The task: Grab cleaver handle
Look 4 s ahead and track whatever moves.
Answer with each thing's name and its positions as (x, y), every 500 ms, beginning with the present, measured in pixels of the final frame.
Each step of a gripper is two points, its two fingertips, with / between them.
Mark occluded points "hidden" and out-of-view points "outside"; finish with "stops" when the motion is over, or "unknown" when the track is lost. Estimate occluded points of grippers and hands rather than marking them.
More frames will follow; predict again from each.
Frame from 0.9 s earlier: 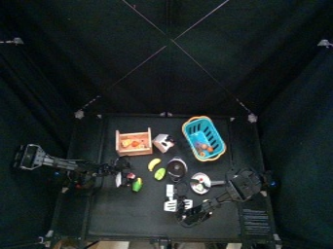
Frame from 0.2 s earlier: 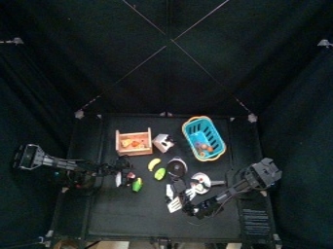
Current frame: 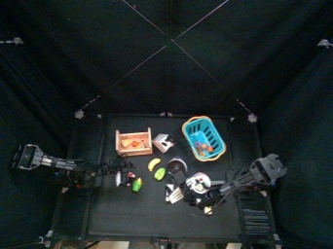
right gripper: (170, 195)/(190, 179) (168, 172)/(186, 154) (163, 153)/(181, 141) (163, 152)/(180, 140) (162, 151)/(180, 140) (162, 150)/(179, 139) stops

